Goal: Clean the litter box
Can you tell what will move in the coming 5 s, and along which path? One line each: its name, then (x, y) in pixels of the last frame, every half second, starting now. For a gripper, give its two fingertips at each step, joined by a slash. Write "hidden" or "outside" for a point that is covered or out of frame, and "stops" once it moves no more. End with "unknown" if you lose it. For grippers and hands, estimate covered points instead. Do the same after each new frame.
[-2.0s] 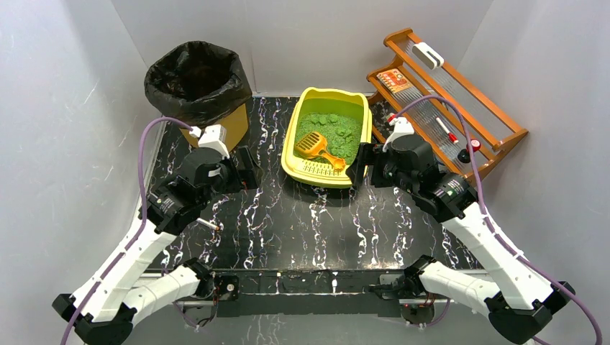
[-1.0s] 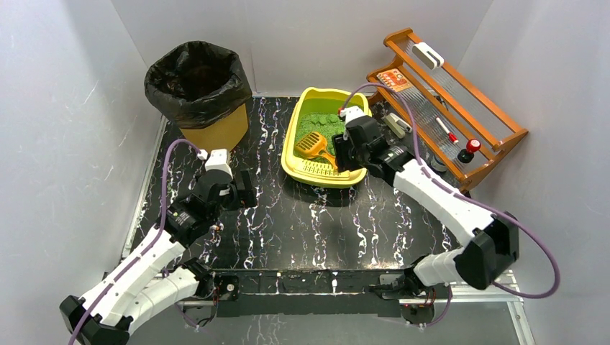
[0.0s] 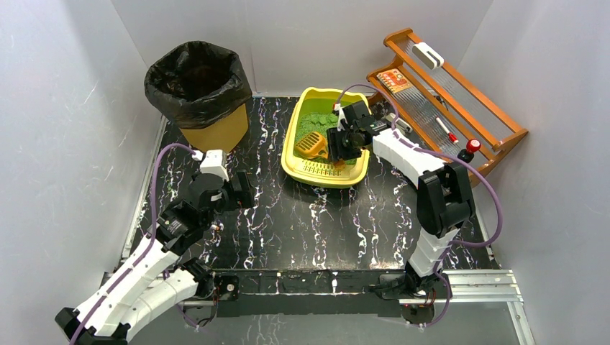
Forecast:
orange slotted litter scoop: (317, 150) (319, 146) (323, 138) (314, 131) (283, 136) (272, 143) (269, 141) (272, 139) (275, 144) (281, 149) (294, 154)
robot's left gripper: (227, 189)/(255, 188) (225, 187)/(253, 187) (222, 185)/(247, 176) (261, 177)/(274, 163) (284, 164)/(296, 149) (288, 159)/(293, 153) (288, 160)/(290, 157) (292, 158)/(293, 157) (296, 160)/(295, 160) (296, 162)/(296, 163) (282, 161)/(291, 157)
robot's right gripper: (328, 161)/(340, 159) (330, 158)/(332, 158) (341, 151)/(343, 151) (331, 152)/(332, 151) (304, 165)/(305, 164) (297, 170)/(298, 170) (290, 176)/(298, 171) (283, 189)/(297, 180) (286, 182)/(292, 177) (287, 174)/(289, 173) (302, 181)/(305, 179)

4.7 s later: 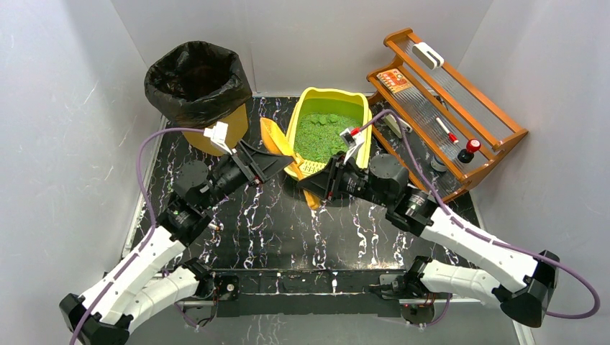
orange slotted litter scoop: (285, 155) (302, 154) (298, 171) (297, 177) (300, 179) (303, 180) (311, 175) (330, 160) (342, 156) (348, 155) (348, 155)
robot's left gripper: (285, 161)/(292, 158) (252, 161)/(270, 150) (261, 162)/(281, 154) (277, 169)/(283, 167) (288, 170)/(288, 170) (291, 171)/(291, 171) (277, 176)/(291, 165) (264, 165)/(282, 155) (277, 163)/(294, 157) (283, 160)/(295, 156) (283, 163)/(294, 160)
robot's right gripper: (300, 181)/(303, 179) (324, 176)/(329, 172) (325, 189)/(328, 183) (326, 193)/(329, 186) (331, 200)/(338, 183) (327, 196)/(331, 187) (334, 192)/(339, 183) (348, 178)/(357, 173) (357, 176)/(366, 172) stops

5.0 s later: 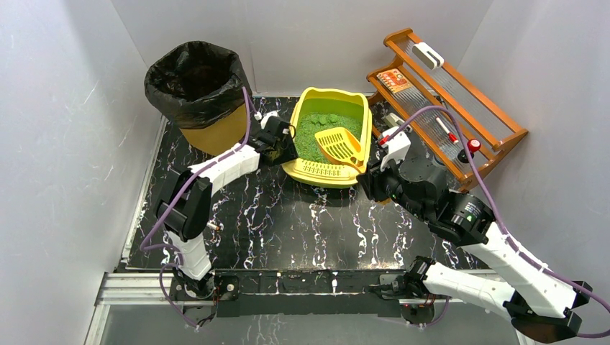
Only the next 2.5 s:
orange slotted litter scoop: (348, 155) (350, 154) (348, 163) (342, 183) (331, 192) (331, 192)
yellow litter box with green litter: (327, 137) (322, 150) (317, 166) (316, 171) stops
robot's left gripper: (284, 159)/(295, 156) (281, 179)/(291, 176) (278, 202)/(289, 199) (271, 210)/(287, 204) (239, 193)/(267, 188) (227, 194)/(256, 192)
robot's right gripper: (357, 176)/(366, 172) (360, 174)/(370, 170) (355, 179)/(365, 175) (347, 194)/(356, 190) (335, 196)/(343, 192) (335, 196)/(343, 192)

